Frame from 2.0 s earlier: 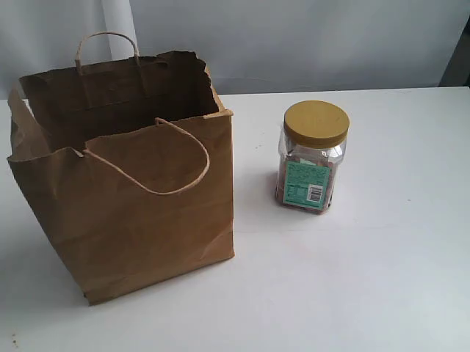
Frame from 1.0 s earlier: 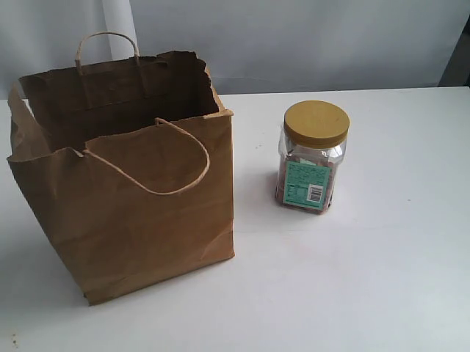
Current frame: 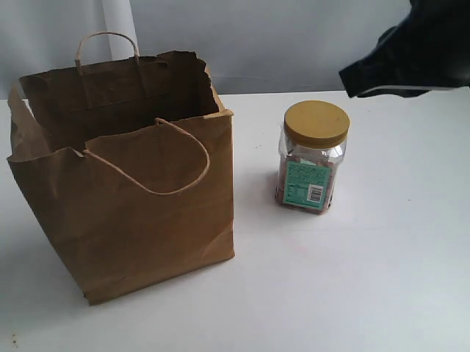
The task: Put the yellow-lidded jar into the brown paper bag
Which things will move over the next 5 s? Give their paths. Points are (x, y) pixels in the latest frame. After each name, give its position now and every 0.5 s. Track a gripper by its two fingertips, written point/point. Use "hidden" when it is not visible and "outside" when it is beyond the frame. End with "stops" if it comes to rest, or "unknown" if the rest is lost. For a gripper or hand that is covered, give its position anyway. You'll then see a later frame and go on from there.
yellow-lidded clear jar: (312, 157) (312, 157) (312, 157) (312, 157) (312, 157) (314, 156) (318, 155) (324, 144) (317, 83) (249, 20) (144, 26)
robot's right gripper: (359, 84)/(359, 84) (322, 79)/(322, 79) (316, 109)/(345, 95) (285, 105)/(351, 79) (275, 104)/(338, 81) (277, 134)/(335, 110) (279, 129)/(332, 111) (290, 114)/(345, 96) (303, 49)/(371, 30) outside outside

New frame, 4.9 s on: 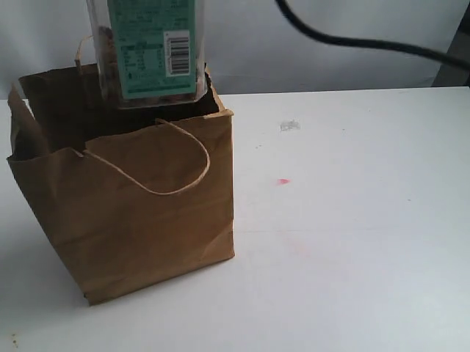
yellow-lidded clear jar: (147, 18) (132, 57) (144, 118) hidden hidden hidden hidden hidden hidden hidden hidden
robot's right gripper: outside outside (81, 47)/(154, 26) (100, 94)/(166, 69) (113, 141)/(172, 115) (111, 143)/(170, 119) (116, 153)/(175, 128) (116, 154)/(175, 129) (117, 157)/(173, 127) (100, 130)/(162, 104) (132, 21)/(133, 20)

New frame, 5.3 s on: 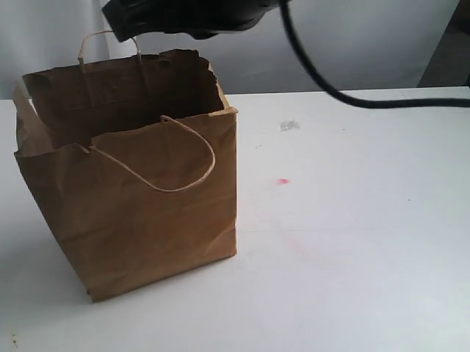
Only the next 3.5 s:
robot's right gripper: (163, 16)/(163, 16) (308, 93)/(308, 93) outside outside outside outside outside outside

